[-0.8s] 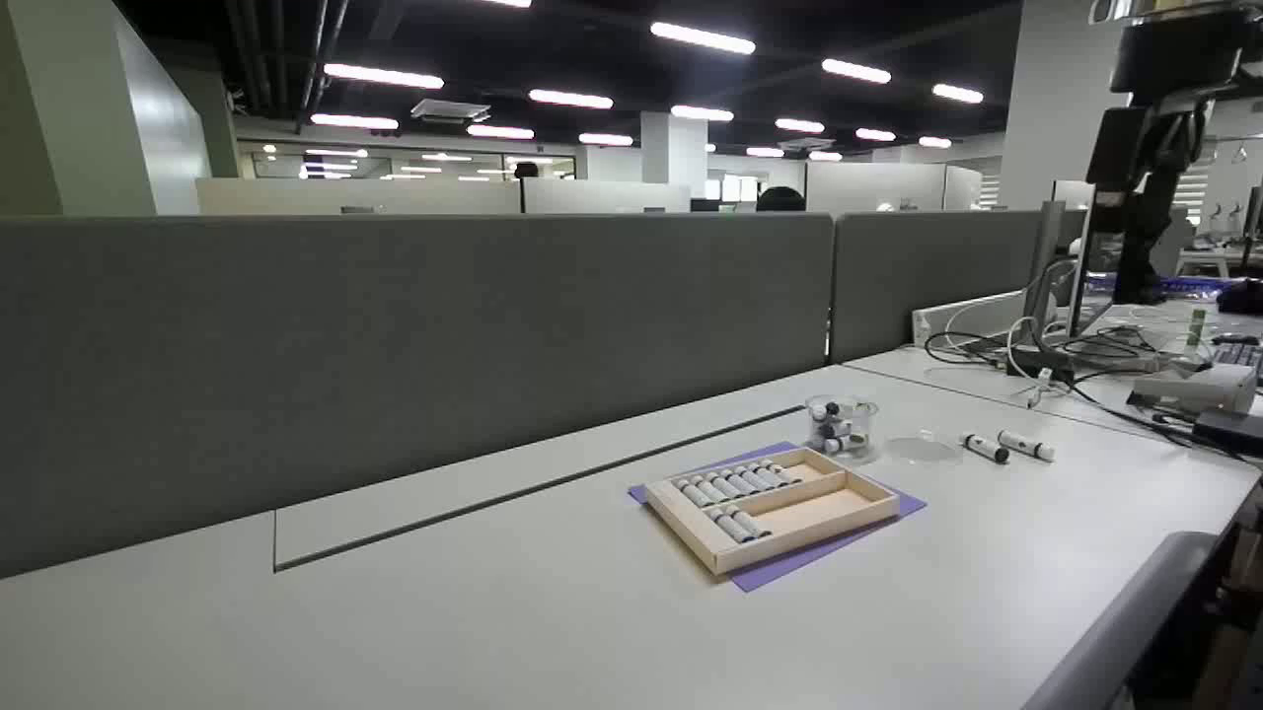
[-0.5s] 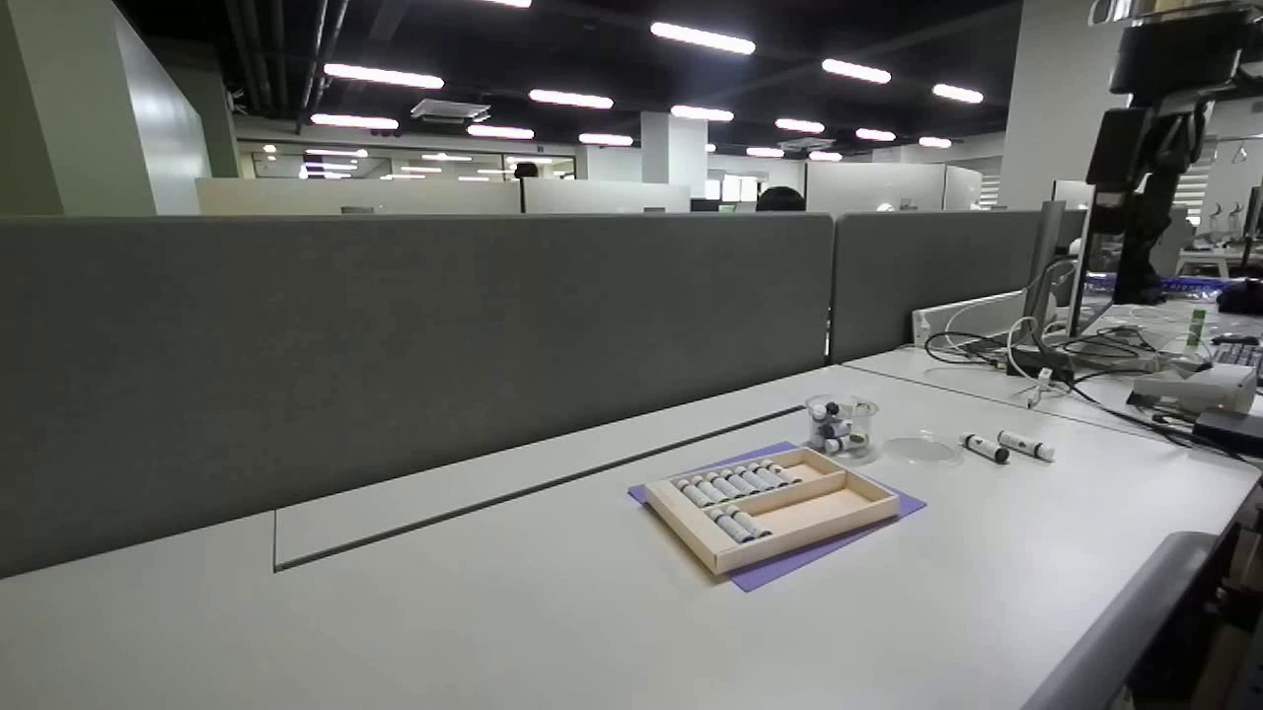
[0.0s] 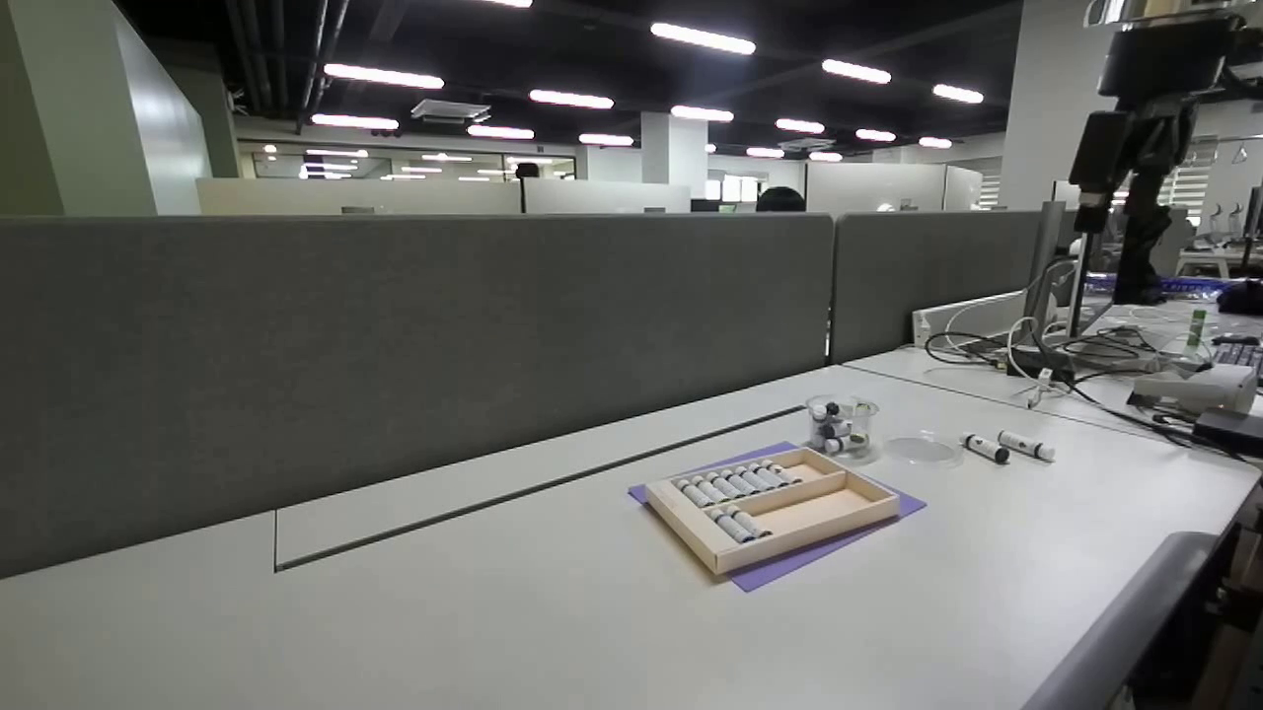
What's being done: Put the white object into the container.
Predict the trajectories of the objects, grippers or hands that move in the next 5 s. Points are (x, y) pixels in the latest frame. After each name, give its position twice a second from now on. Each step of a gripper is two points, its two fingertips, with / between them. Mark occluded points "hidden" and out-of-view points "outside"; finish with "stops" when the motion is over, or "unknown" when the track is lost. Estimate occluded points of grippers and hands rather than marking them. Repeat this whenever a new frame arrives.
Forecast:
white tube with black cap: (985, 448) (985, 448) (985, 448) (985, 448) (985, 448) (985, 448) (985, 448) (987, 448) (989, 443) (958, 410) (891, 351)
white tube with pale cap: (1026, 446) (1026, 446) (1026, 446) (1026, 446) (1026, 446) (1026, 446) (1026, 446) (1034, 445) (1060, 442) (1085, 439) (1101, 438)
robot gripper: (1087, 231)/(1143, 223) (1010, 270)/(1061, 262) (984, 296)/(1036, 287) (971, 310)/(1022, 301) (962, 325)/(1013, 318) (959, 385)/(1007, 378) (968, 436)/(1012, 429) (981, 454)/(1014, 450) (984, 453)/(1003, 450) (952, 420)/(966, 416) (885, 359)/(899, 355)

